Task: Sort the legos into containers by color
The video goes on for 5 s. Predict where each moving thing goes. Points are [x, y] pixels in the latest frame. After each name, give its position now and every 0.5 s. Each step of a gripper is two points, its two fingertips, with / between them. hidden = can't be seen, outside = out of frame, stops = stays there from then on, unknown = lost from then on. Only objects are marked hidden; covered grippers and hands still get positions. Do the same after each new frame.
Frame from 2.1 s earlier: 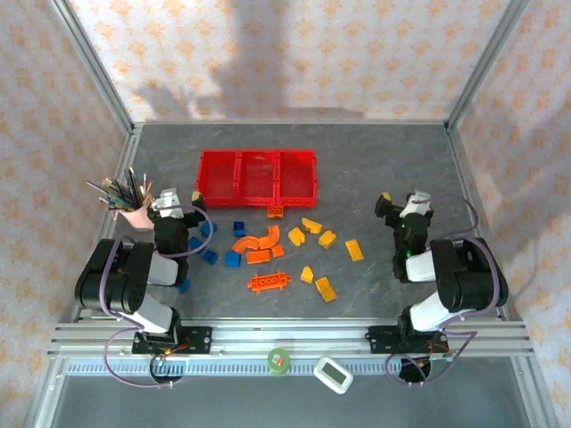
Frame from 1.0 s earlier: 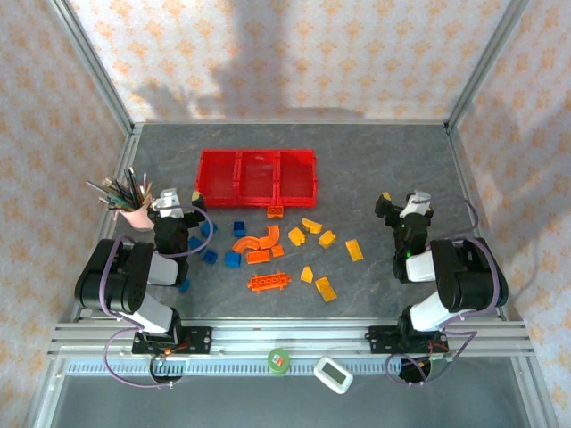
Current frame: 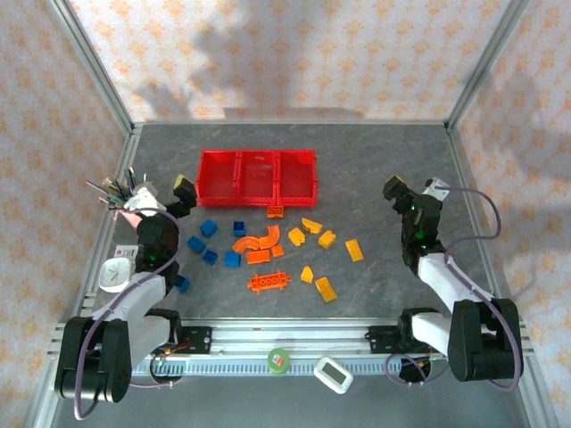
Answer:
robot's left gripper: [152, 189]/[180, 177] [175, 195]/[197, 180] [236, 213]/[264, 207] [254, 215]/[281, 212] [260, 211]/[285, 211] [266, 211]/[282, 211] [264, 217]/[277, 217] [242, 194]/[256, 193] [206, 170]/[219, 166] [205, 168]/[224, 163] [212, 171]/[235, 165]
robot's right gripper: [398, 179]/[423, 195] [373, 188]/[397, 203] [337, 211]/[363, 219] [322, 221]/[349, 227] [324, 220]/[351, 226] [324, 219]/[351, 225] [323, 217]/[350, 223] [313, 213]/[338, 219] [297, 209]/[323, 215] [296, 201]/[322, 207] [303, 203]/[330, 208]

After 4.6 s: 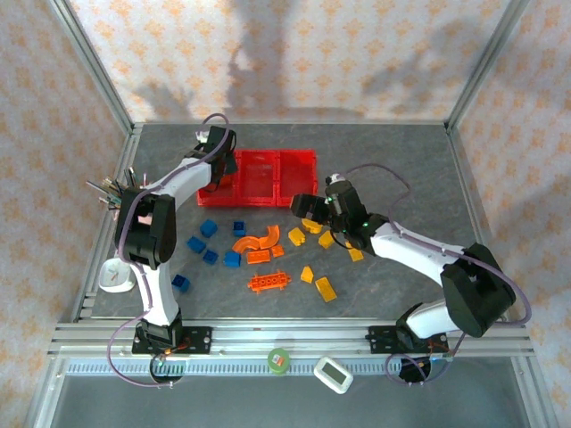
curved orange lego piece: [270, 238] [270, 238] [270, 238] [270, 238] [270, 238] [270, 238] [270, 236] [264, 227] hidden [216, 181] [217, 184]
robot's left gripper: [205, 168]/[225, 163] [218, 177]/[242, 173] [253, 213]/[280, 215] [257, 226]/[279, 229] [264, 226]/[278, 229] [265, 227]/[279, 229] [268, 226]/[279, 228] [266, 213]/[275, 214] [222, 174]/[232, 172] [210, 158]/[221, 155] [207, 156]/[225, 152]
robot's right gripper: [297, 202]/[323, 207] [306, 207]/[333, 212] [313, 232]/[340, 237] [315, 230]/[342, 235] [316, 231]/[342, 236] [316, 231]/[342, 236] [316, 231]/[342, 236] [314, 229]/[341, 232] [294, 217]/[319, 219] [289, 206]/[315, 209] [290, 203]/[317, 205]

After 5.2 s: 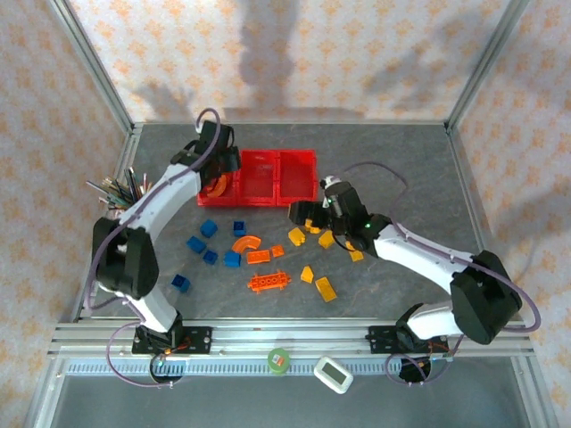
curved orange lego piece: [245, 243] [245, 243] hidden [249, 242] [246, 237] [246, 236] [248, 223] [230, 163] hidden hidden [221, 170]
robot's left gripper: [211, 161]/[231, 157] [233, 213]/[257, 214] [225, 241]/[251, 242] [225, 246]/[247, 249] [227, 242]/[245, 244] [234, 242]/[245, 243] [236, 233]/[245, 233] [221, 181]/[231, 178] [208, 166]/[221, 162] [206, 170]/[223, 165] [234, 200]/[255, 200]
robot's right gripper: [294, 209]/[322, 210] [305, 232]/[332, 233] [306, 235]/[333, 237] [307, 234]/[333, 238] [307, 232]/[333, 235] [307, 233]/[333, 236] [303, 223]/[329, 226] [292, 211]/[317, 214] [291, 205]/[318, 207] [292, 203]/[319, 205] [304, 226]/[331, 228]

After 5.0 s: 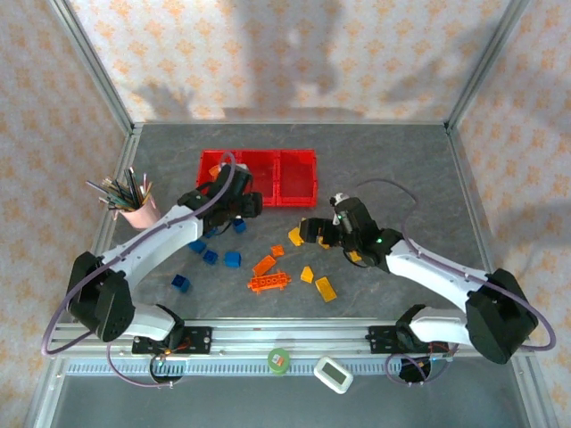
small square orange lego: [277, 251] [277, 251] hidden hidden hidden hidden hidden hidden [224, 190] hidden hidden
robot's left gripper: [235, 201]/[255, 201] [254, 235]/[277, 236] [264, 248]/[284, 250] [271, 248]/[287, 249] [275, 248]/[286, 249] [275, 245]/[285, 246] [251, 207]/[262, 205] [211, 169]/[221, 166] [212, 165]/[228, 161] [232, 205]/[251, 205] [253, 245]/[275, 250]
robot's right gripper: [304, 227]/[331, 229] [313, 248]/[340, 252] [318, 246]/[343, 251] [319, 243]/[343, 248] [320, 245]/[344, 251] [319, 245]/[343, 250] [307, 230]/[330, 235] [294, 213]/[316, 218] [294, 210]/[316, 215] [296, 235]/[320, 238] [305, 250]/[330, 254]

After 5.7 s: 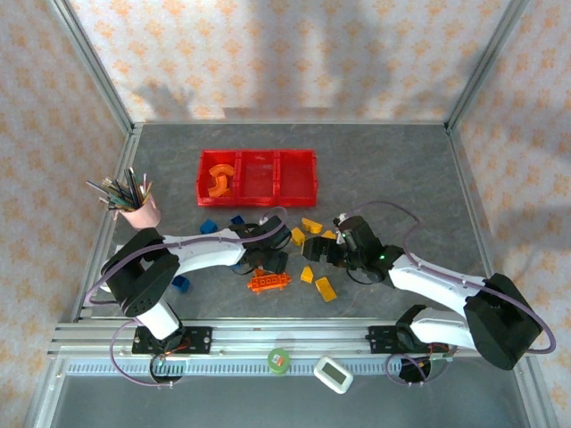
rectangular orange lego brick: [263, 266] [256, 267] [255, 268] [252, 264] [247, 243] hidden [220, 178] stops
robot's left gripper: [256, 256]/[278, 263] [243, 256]/[264, 259] [247, 258]/[262, 261] [250, 260]/[260, 261] [241, 232]/[251, 232] [212, 164]/[222, 162] [208, 158]/[223, 156] [214, 160]/[233, 158] [235, 210]/[257, 211] [256, 251]/[280, 261] [259, 269]/[283, 284]
robot's right gripper: [306, 249]/[331, 253] [305, 248]/[330, 252] [305, 249]/[330, 253] [305, 249]/[330, 253] [299, 233]/[323, 237] [291, 219]/[315, 223] [288, 214]/[313, 217] [287, 214]/[313, 217] [297, 232]/[323, 233] [312, 248]/[336, 252] [315, 248]/[339, 254]

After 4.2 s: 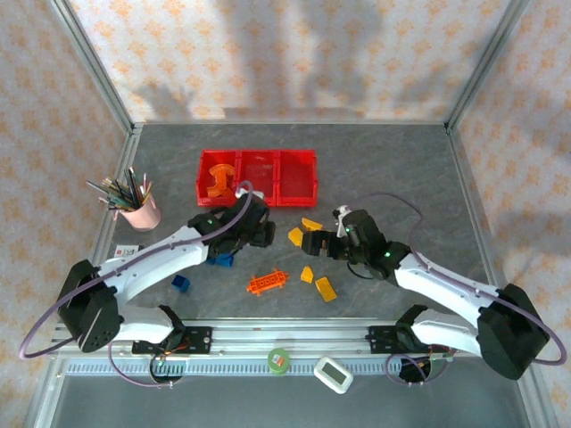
long orange lego chassis: [268, 282] [268, 282] [268, 282] [266, 282] [261, 278] [259, 277] [252, 261] [230, 202] [215, 172] stops
robot's left gripper: [244, 225]/[267, 228] [261, 259]/[285, 271] [258, 271]/[282, 285] [250, 270]/[273, 283] [249, 266]/[267, 275] [255, 271]/[265, 275] [250, 261]/[259, 264] [220, 179]/[229, 177] [211, 162]/[224, 159] [205, 160]/[226, 155] [246, 196]/[270, 197]
robot's right gripper: [304, 241]/[329, 243] [314, 249]/[338, 254] [315, 248]/[339, 253] [316, 248]/[339, 253] [316, 247]/[340, 253] [316, 248]/[340, 254] [313, 239]/[336, 245] [299, 218]/[321, 224] [298, 212]/[321, 218] [300, 211]/[323, 217] [311, 213]/[336, 220]

